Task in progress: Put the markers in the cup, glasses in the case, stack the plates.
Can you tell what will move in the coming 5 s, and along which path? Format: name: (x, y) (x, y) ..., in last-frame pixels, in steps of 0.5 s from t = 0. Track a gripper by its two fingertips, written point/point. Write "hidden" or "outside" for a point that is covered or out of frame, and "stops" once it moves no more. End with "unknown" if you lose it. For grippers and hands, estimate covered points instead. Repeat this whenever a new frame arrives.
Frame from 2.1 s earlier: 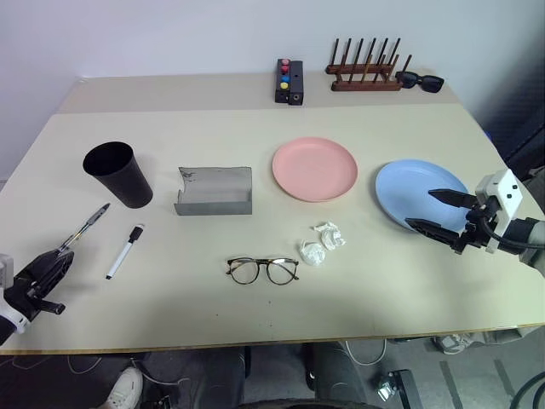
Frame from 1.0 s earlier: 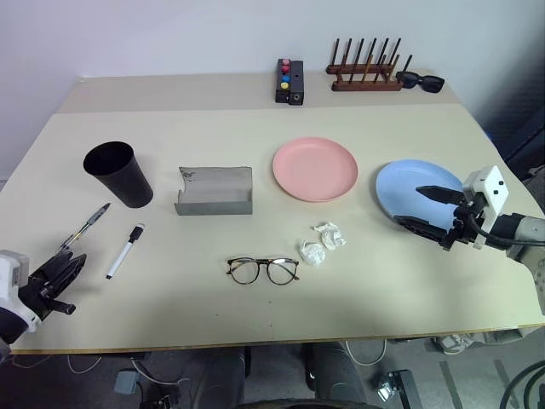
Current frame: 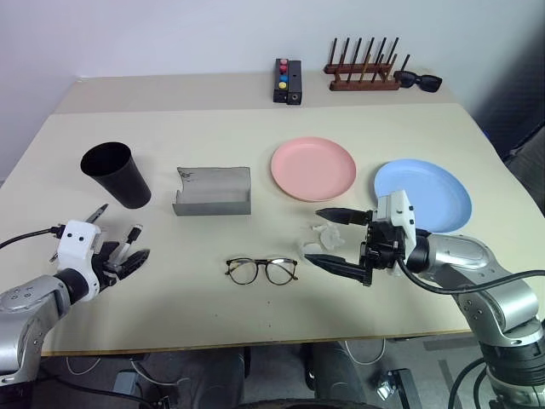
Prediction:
white marker with black cap: (125, 251) (108, 208) (86, 154) (65, 101) (84, 110) (93, 121) (98, 125) hidden (117, 178) (117, 178) (112, 181)
clear pen with grey cap: (82, 231) (82, 231) (82, 231) (82, 231) (82, 231) (82, 231) (82, 231) (80, 232) (74, 235) (74, 235) (73, 244)
left gripper: (118, 242)/(150, 250) (110, 201)/(123, 203) (84, 147)/(95, 148) (58, 94)/(67, 93) (78, 103)/(86, 103) (87, 114)/(95, 113) (86, 118)/(105, 117) (62, 139)/(99, 140) (25, 191)/(69, 197) (60, 217)/(94, 225) (83, 228)/(96, 233)
right gripper: (315, 212)/(304, 256) (304, 200)/(292, 244) (291, 185)/(278, 227) (279, 169)/(264, 210) (269, 167)/(253, 209) (262, 169)/(247, 211) (261, 170)/(246, 212) (262, 171)/(248, 213) (266, 172)/(251, 212) (265, 183)/(255, 227) (267, 190)/(259, 235)

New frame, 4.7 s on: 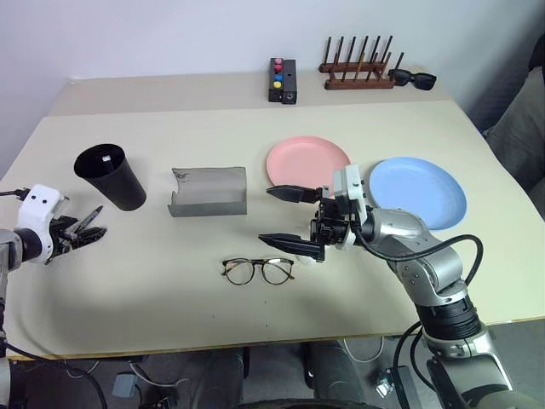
clear pen with grey cap: (74, 235) (72, 250) (63, 189) (53, 128) (66, 120) (89, 144) (113, 167) (119, 168) stops
grey glasses case: (210, 193) (204, 194) (207, 193) (211, 192) (213, 192) (213, 192) (213, 192) (213, 192) (213, 192) (212, 192) (228, 213)
left gripper: (77, 219)/(106, 229) (87, 233)/(89, 236) (67, 174)/(72, 175) (46, 114)/(55, 114) (50, 100)/(63, 99) (61, 112)/(85, 111) (72, 124)/(106, 124) (127, 143)/(156, 156) (189, 173)/(211, 202) (197, 205)/(205, 222) (219, 241)/(222, 244)
right gripper: (266, 190)/(258, 236) (267, 189)/(259, 234) (259, 176)/(247, 221) (250, 163)/(235, 208) (241, 154)/(226, 200) (239, 160)/(225, 206) (237, 165)/(224, 212) (264, 175)/(252, 220) (293, 183)/(283, 227) (301, 187)/(287, 230) (302, 188)/(289, 231)

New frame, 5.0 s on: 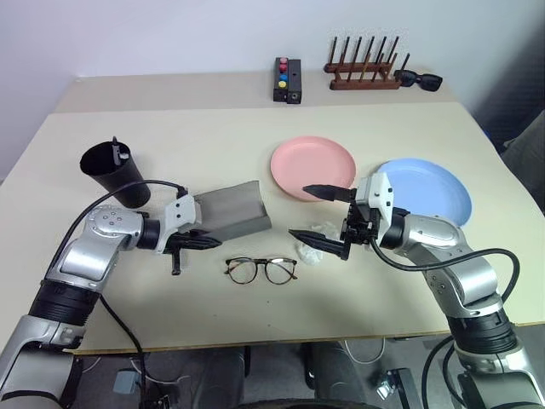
left gripper: (219, 241)/(222, 244) (220, 242)/(223, 245) (219, 237)/(222, 246) (225, 218)/(228, 236) (245, 213)/(243, 240) (255, 233)/(253, 253) (266, 253)/(263, 266) (272, 260)/(268, 269) (274, 253)/(268, 267) (274, 247)/(266, 270) (273, 255)/(268, 270)
right gripper: (302, 188)/(289, 231) (299, 188)/(285, 230) (297, 189)/(283, 231) (296, 191)/(282, 233) (297, 192)/(283, 234) (304, 194)/(288, 235) (310, 196)/(293, 236) (313, 196)/(296, 236) (319, 194)/(302, 232) (325, 192)/(308, 229) (324, 193)/(306, 230)

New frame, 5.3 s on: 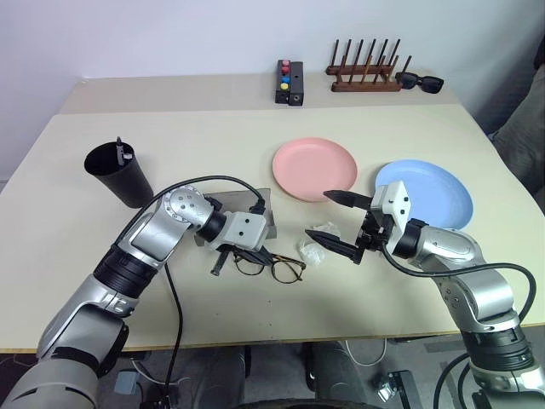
grey glasses case: (233, 217) (233, 217) (234, 214) (234, 209) (234, 208) (232, 209) (232, 214) (232, 215) (231, 218) (224, 230) (223, 234)
tortoiseshell eyeglasses: (269, 264) (260, 249) (237, 224) (227, 211) (232, 202) (231, 209) (226, 222) (232, 222) (231, 223) (227, 228) hidden
left gripper: (274, 260)/(272, 265) (263, 249)/(260, 254) (240, 223)/(238, 228) (230, 210)/(228, 214) (235, 202)/(233, 206) (234, 209)/(233, 214) (228, 225)/(227, 230) (235, 187)/(232, 196) (237, 164)/(236, 167) (231, 204)/(230, 208) (228, 213)/(227, 217)

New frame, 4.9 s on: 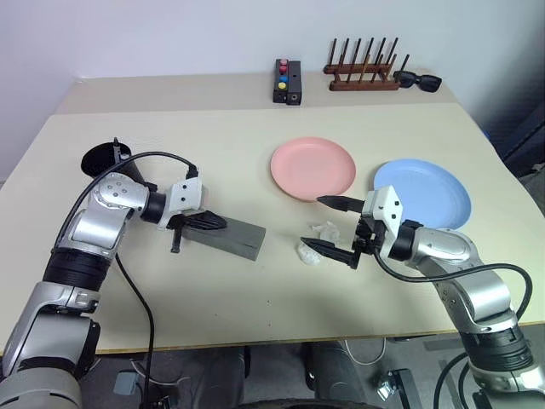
pink plate: (313, 169) (311, 168) (308, 168) (314, 151) (395, 166) (422, 185) (425, 192) stops
crumpled white paper: (328, 235) (327, 234) (325, 232) (324, 231) (326, 231) (328, 232) (329, 232) (330, 232) (356, 209) (392, 173) hidden
left gripper: (227, 222)/(226, 227) (224, 201)/(224, 204) (212, 217)/(212, 221) (213, 217)/(214, 220) (234, 209)/(234, 212) (254, 213)/(254, 217) (255, 207)/(255, 210) (255, 207)/(255, 211) (249, 210)/(249, 214) (249, 206)/(250, 209) (256, 198)/(256, 202)
right gripper: (317, 199)/(300, 238) (321, 183)/(305, 218) (313, 179)/(305, 211) (310, 184)/(310, 195) (383, 203)/(385, 209) (417, 200)/(409, 222) (372, 197)/(355, 234) (337, 208)/(322, 233) (356, 203)/(348, 213) (384, 171)/(375, 184) (370, 181)/(353, 207)

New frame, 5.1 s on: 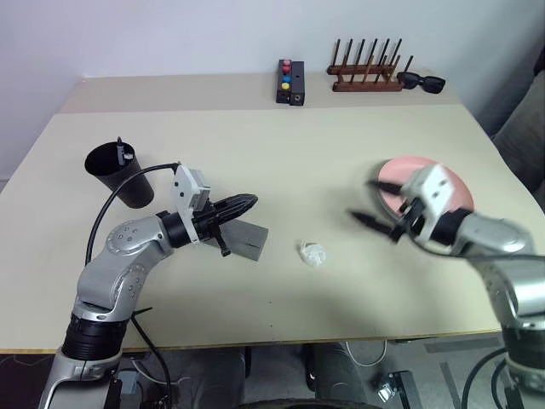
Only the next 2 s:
crumpled white paper: (313, 253) (313, 253) (346, 221) (400, 183) (398, 194)
left gripper: (257, 197)/(257, 200) (247, 226)/(248, 229) (245, 226)/(245, 229) (242, 224)/(243, 227) (238, 221)/(240, 224)
right gripper: (367, 182)/(348, 211) (318, 240)/(307, 269) (354, 220)/(350, 228) (414, 176)/(400, 189) (422, 174)/(396, 194)

